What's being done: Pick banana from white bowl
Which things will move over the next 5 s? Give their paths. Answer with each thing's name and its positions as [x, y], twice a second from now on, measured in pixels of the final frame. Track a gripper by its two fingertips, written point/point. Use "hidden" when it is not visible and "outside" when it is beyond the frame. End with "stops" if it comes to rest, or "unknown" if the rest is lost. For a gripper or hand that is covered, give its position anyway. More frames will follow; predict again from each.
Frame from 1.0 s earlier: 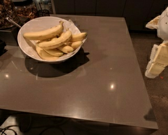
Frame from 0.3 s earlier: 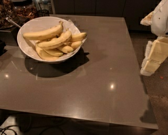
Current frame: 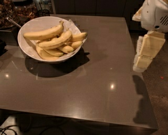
robot gripper: [138, 70]/[133, 18] [123, 67]/[115, 18] [117, 64]/[108, 14] [102, 57]/[94, 10] [91, 53]/[83, 9] [83, 51]/[75, 12] [76, 48]/[68, 13] [73, 46]/[64, 14] [71, 46]/[61, 15] [69, 47]/[59, 17] [67, 48]/[57, 20]

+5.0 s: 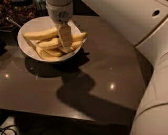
yellow banana: [56, 41] [56, 41] [56, 41] [57, 41] [57, 41] [59, 43] [62, 41] [68, 41] [70, 41] [72, 45] [75, 49]
robot gripper: [67, 48]/[57, 20] [67, 49]/[56, 22] [66, 51]/[55, 24] [66, 51]/[57, 28] [64, 46]/[60, 36] [65, 48]/[61, 38] [67, 47]/[64, 36] [70, 47]/[68, 36] [71, 48]/[69, 37] [75, 52]/[72, 40] [78, 56]/[75, 43]

